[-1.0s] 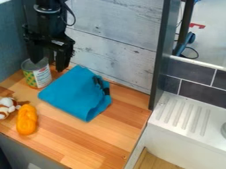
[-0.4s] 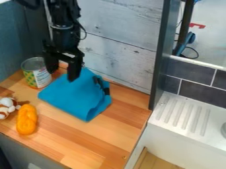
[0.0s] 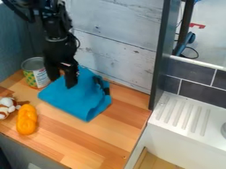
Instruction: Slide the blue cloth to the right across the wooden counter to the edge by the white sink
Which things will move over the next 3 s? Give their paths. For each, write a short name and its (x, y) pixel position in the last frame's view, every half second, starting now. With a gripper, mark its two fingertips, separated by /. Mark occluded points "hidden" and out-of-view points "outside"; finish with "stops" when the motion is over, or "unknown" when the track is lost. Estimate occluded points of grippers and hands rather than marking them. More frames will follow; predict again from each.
blue folded cloth: (77, 93) (77, 93) (81, 94) (89, 97) (100, 103) (110, 109) (114, 113)
black robot gripper: (54, 80)/(70, 87) (60, 88)/(76, 95) (67, 94)/(82, 101) (74, 96)/(90, 104) (85, 101)/(101, 109) (94, 106)/(111, 114) (97, 109)/(115, 117)

